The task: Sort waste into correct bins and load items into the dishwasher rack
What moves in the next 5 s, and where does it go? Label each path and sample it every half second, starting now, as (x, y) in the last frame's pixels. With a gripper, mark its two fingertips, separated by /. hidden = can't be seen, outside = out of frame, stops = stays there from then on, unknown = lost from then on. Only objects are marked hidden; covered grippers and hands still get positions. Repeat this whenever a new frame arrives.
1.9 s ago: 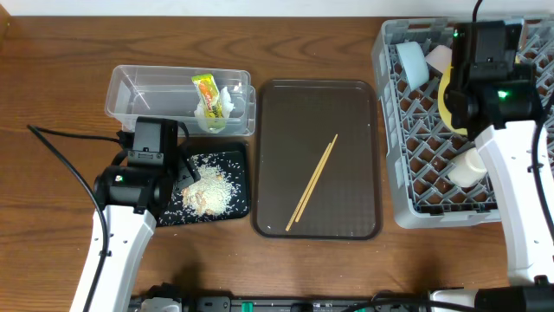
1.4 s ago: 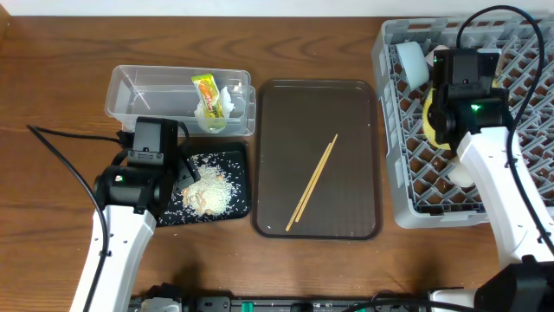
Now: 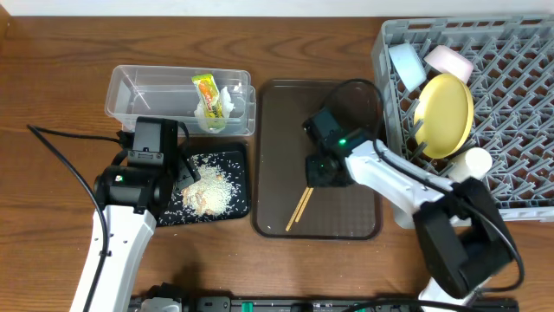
wooden chopstick: (308, 186) (309, 187) (309, 187) (308, 186) (296, 184) (292, 185) (292, 185) (292, 185) (292, 185) (302, 175) (319, 159)
wooden chopstick: (317, 178) (318, 178) (319, 179) (323, 181) (330, 186) (351, 159) (391, 145) hidden hidden hidden hidden
robot's right gripper: (311, 179)/(330, 179) (313, 182)/(331, 183) (315, 181)/(333, 182) (317, 182)/(336, 183) (330, 188)/(330, 188) (352, 154)/(352, 154) (417, 128)/(417, 128) (401, 124)/(411, 123) (317, 153)/(329, 147) (292, 198)/(298, 193) (323, 165)/(323, 165)

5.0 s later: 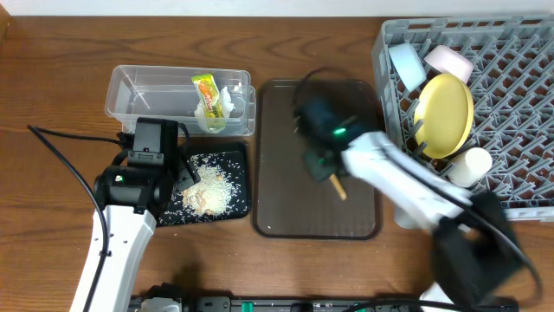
wooden chopstick: (319, 159) (412, 107) (411, 129) (408, 141) stops
robot's left gripper: (147, 184)/(184, 168) (147, 184)/(184, 168) (152, 173)/(189, 159) (164, 184)/(202, 177) (147, 200)/(198, 199) (146, 204)/(197, 203) (147, 204)/(197, 203) (147, 204)/(198, 203) (147, 204)/(198, 204) (147, 204)/(198, 203) (139, 210)/(189, 206)
robot's right gripper: (323, 165)/(323, 165) (412, 118)/(412, 118) (403, 122)/(419, 120) (408, 119)/(429, 118) (393, 174)/(441, 171) (394, 199)/(440, 196) (403, 180)/(453, 174) (403, 174)/(452, 169) (397, 180)/(444, 176) stops

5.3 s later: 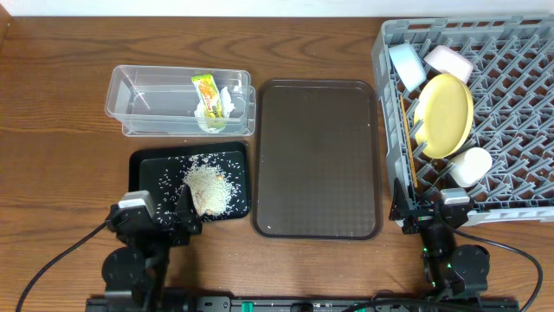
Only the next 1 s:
robot's left gripper: (140, 192)/(188, 187) (147, 174)/(193, 173) (151, 178)/(196, 176)

